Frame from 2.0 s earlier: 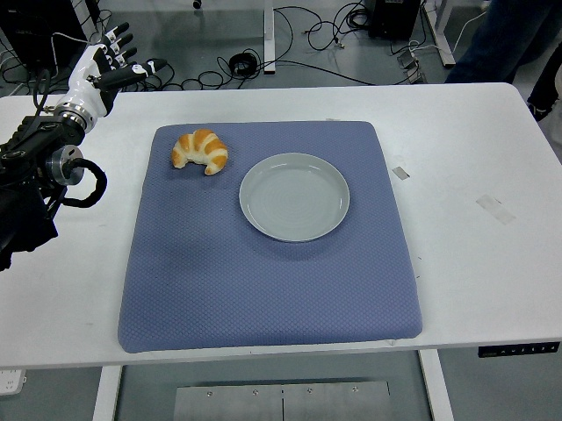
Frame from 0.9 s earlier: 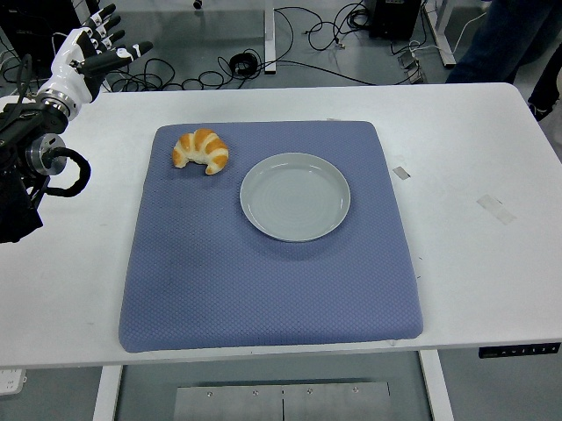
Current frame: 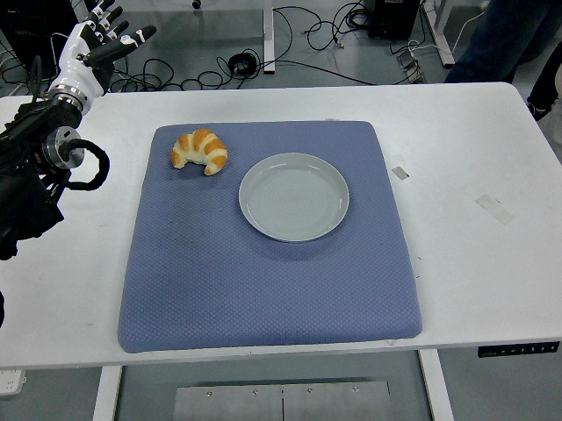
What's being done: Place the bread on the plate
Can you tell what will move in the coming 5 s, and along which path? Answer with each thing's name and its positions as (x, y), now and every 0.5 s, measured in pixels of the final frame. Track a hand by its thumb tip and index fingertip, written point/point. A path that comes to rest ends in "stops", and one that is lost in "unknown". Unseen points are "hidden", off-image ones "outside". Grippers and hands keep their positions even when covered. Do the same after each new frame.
croissant: (200, 151) (200, 151) (200, 151) (200, 151) (200, 151) (200, 151) (200, 151) (200, 151) (201, 150) (206, 143) (229, 130)
white and black robot hand: (155, 29)/(114, 0) (183, 48)/(143, 0) (196, 85)/(190, 13) (166, 77)/(161, 3) (180, 109)/(189, 45) (186, 128)/(211, 69) (187, 156)/(213, 101) (188, 173)/(214, 119) (191, 172)/(215, 122) (195, 156)/(215, 122) (219, 141)/(239, 109)

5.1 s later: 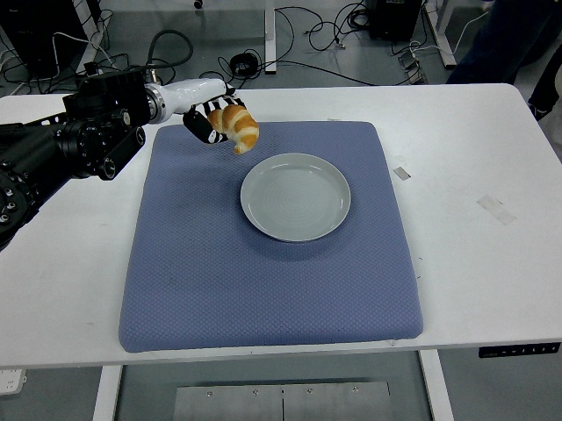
croissant: (234, 127) (280, 148) (299, 167) (294, 175) (293, 180) (293, 183) stops
white and black robot hand: (224, 138)/(244, 106) (270, 158)/(293, 127) (289, 176)/(315, 146) (284, 184)/(310, 155) (281, 188)/(310, 159) (279, 193)/(311, 162) (282, 194)/(322, 138) (308, 141)/(329, 70) (255, 80)/(245, 12) (195, 68)/(165, 16) (181, 57)/(145, 15)

